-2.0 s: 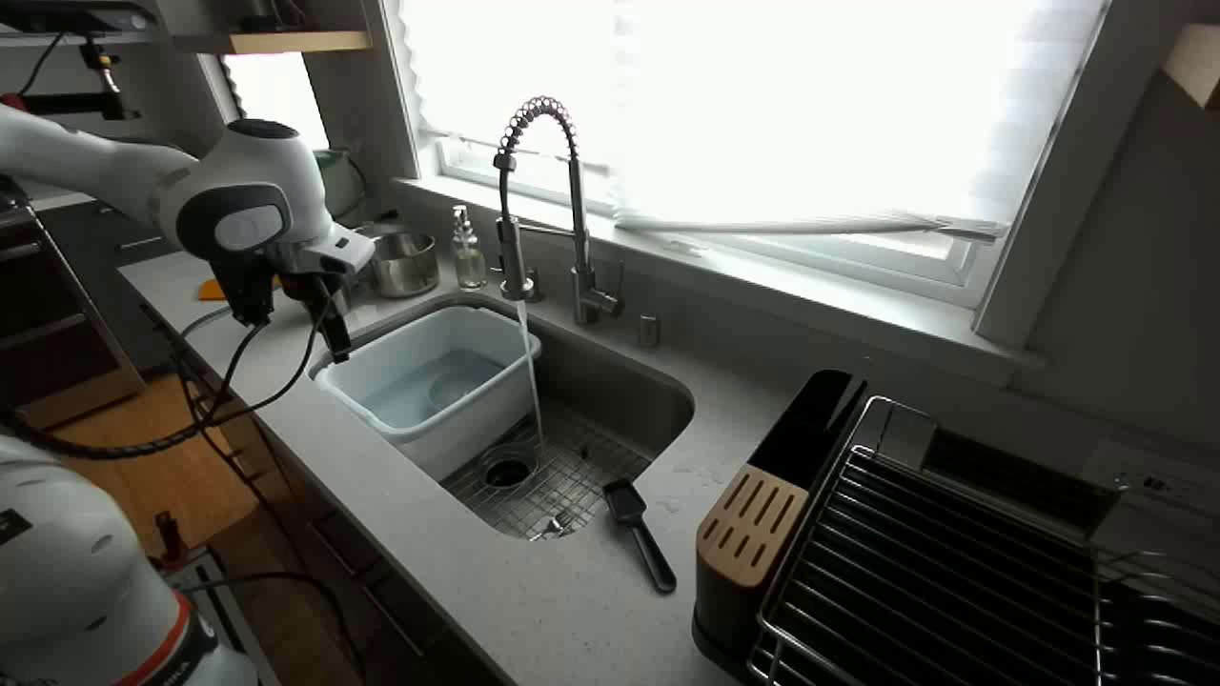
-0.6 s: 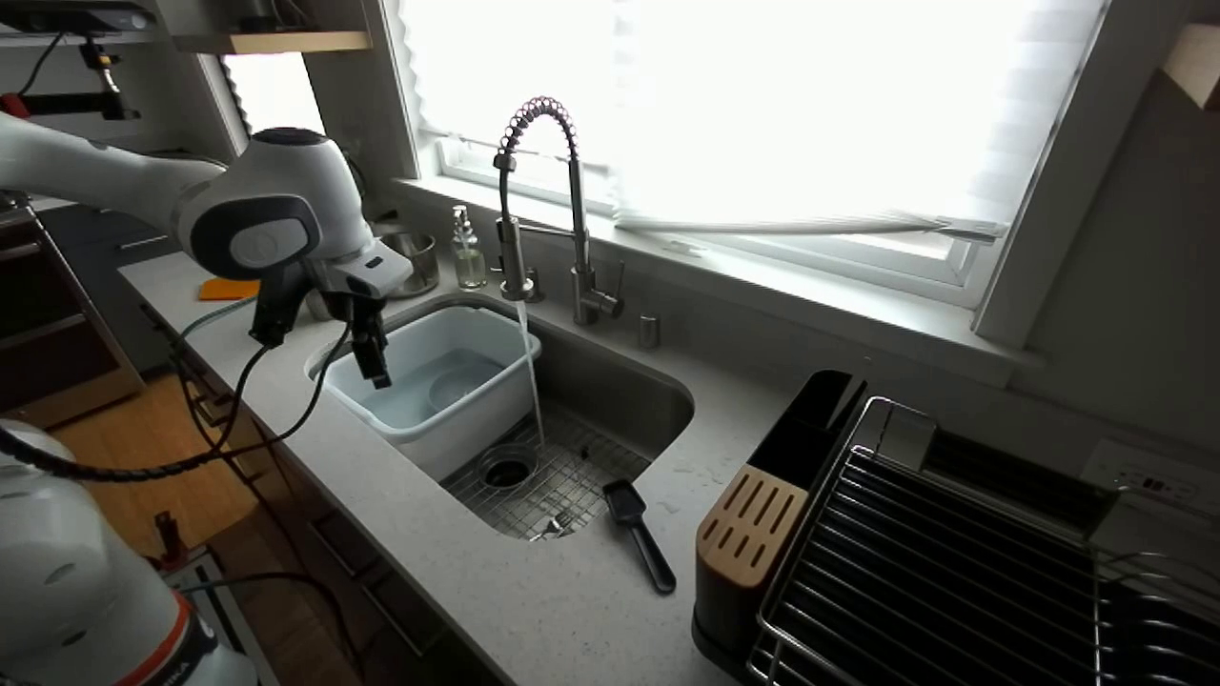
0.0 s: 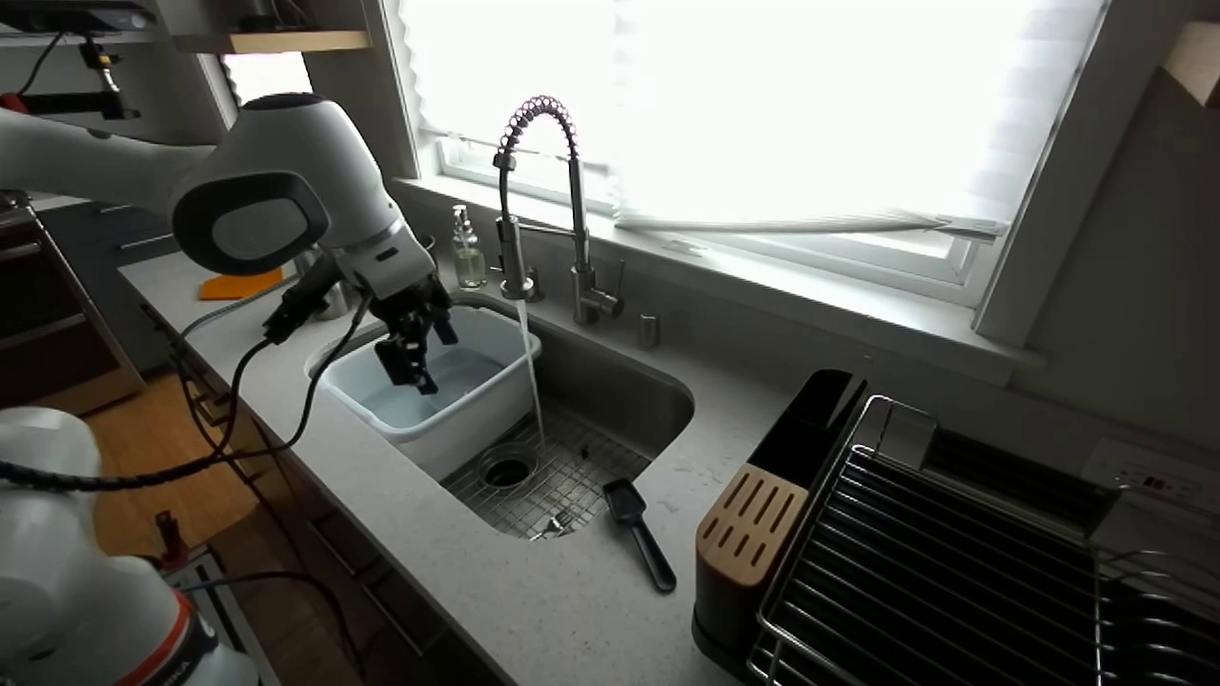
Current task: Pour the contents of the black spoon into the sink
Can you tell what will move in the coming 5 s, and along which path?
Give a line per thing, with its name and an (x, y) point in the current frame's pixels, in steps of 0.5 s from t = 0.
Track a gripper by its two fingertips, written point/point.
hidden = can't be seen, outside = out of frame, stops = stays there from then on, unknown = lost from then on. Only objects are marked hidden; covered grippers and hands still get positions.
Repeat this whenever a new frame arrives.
gripper: (432, 393)/(451, 347) (439, 424)/(483, 373) (437, 425)/(484, 373) (451, 444)/(503, 387) (459, 529)/(527, 470) (464, 537)/(533, 478) (506, 565)/(581, 514) (560, 582)/(626, 535) (593, 574)/(651, 530) (609, 566)/(664, 526) (624, 557)/(667, 527)

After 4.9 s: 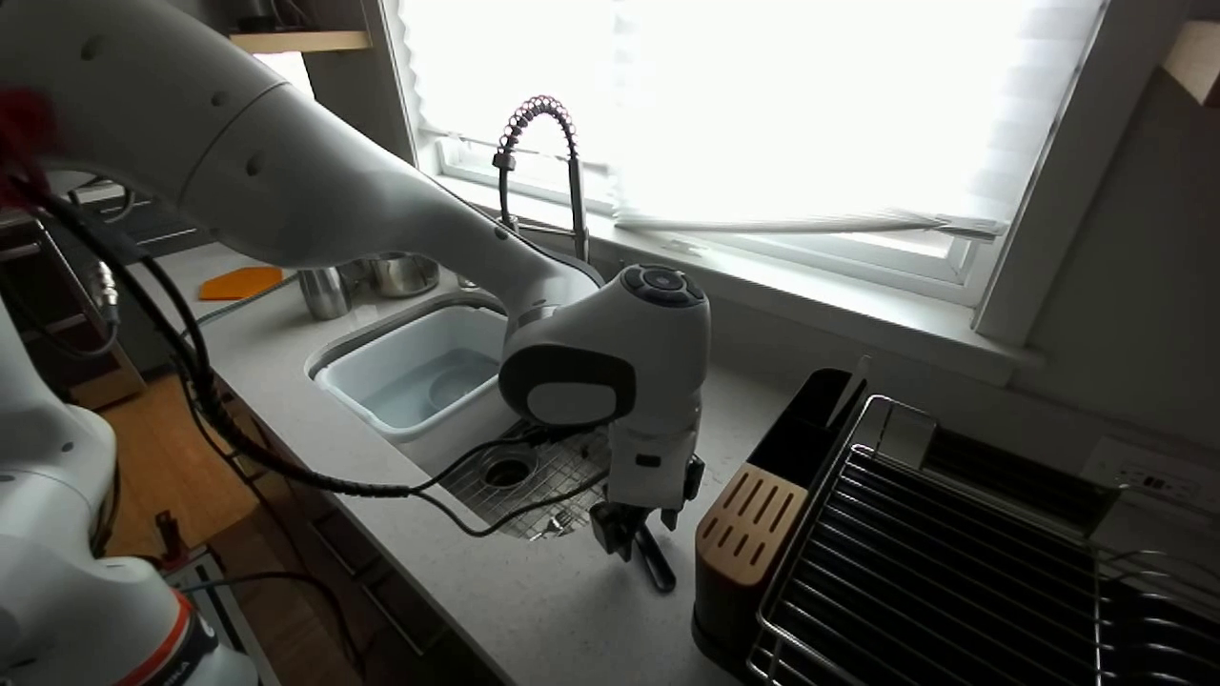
black spoon: (639, 532) (639, 532) (640, 531) (642, 530) (642, 516) (641, 495) (641, 473) (631, 446) (619, 419) (612, 395) (621, 383)
gripper: (623, 558)/(664, 529) (624, 556)/(673, 524) (634, 553)/(669, 530) (640, 551)/(666, 534) (646, 549)/(660, 539) (645, 542)/(659, 532) (645, 500)/(657, 489) (629, 444)/(639, 433) (617, 416)/(625, 405) (617, 416)/(625, 405) (635, 400)/(642, 391)

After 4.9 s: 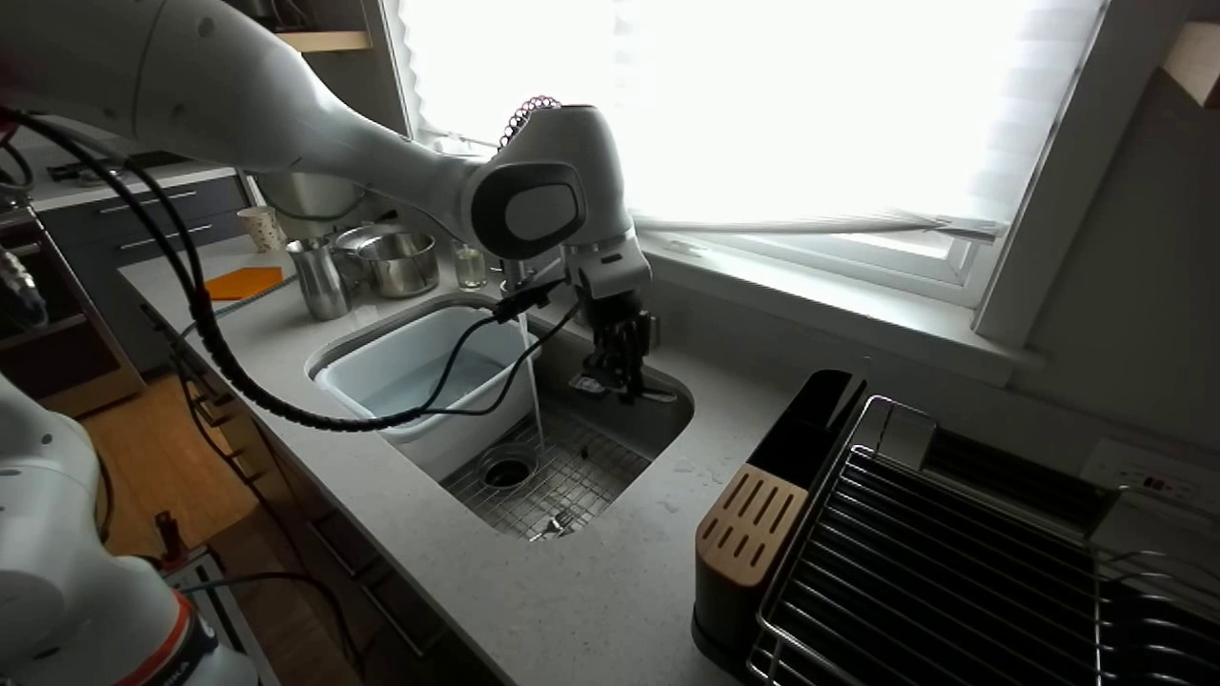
black spoon: (618, 389) (632, 367) (642, 341) (653, 315) (662, 288) (663, 267) (653, 281) (634, 326) (626, 365) (629, 406) (636, 447)
gripper: (630, 404)/(637, 394) (647, 376)/(653, 368) (662, 339)/(667, 332) (669, 311)/(673, 305) (679, 284)/(682, 279) (679, 258)/(683, 254) (668, 277)/(673, 272) (645, 333)/(654, 325) (637, 389)/(652, 381) (648, 433)/(664, 424) (657, 474)/(673, 464)

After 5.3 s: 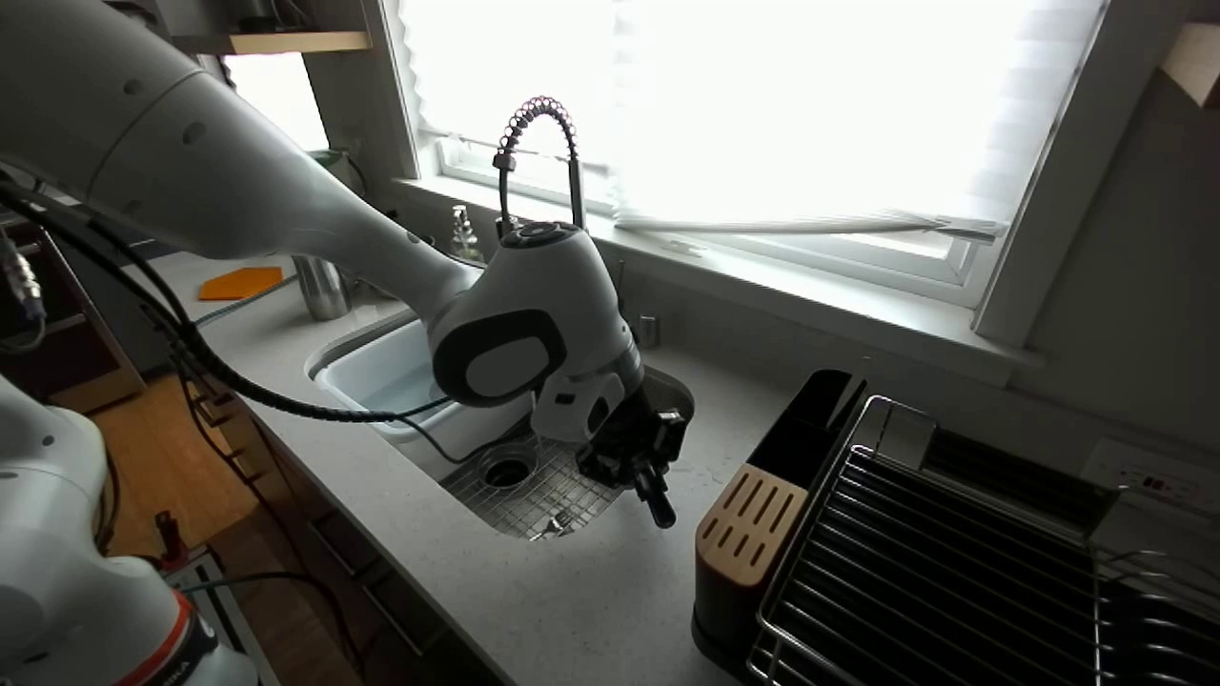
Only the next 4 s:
black spoon: (640, 475) (624, 503) (624, 536) (626, 550) stops
gripper: (643, 496)/(660, 488) (621, 521)/(638, 514) (619, 558)/(638, 551) (612, 564)/(647, 551) (606, 515)/(670, 481) (574, 442)/(629, 407) (569, 379)/(608, 351) (578, 322)/(602, 304) (550, 277)/(567, 273)

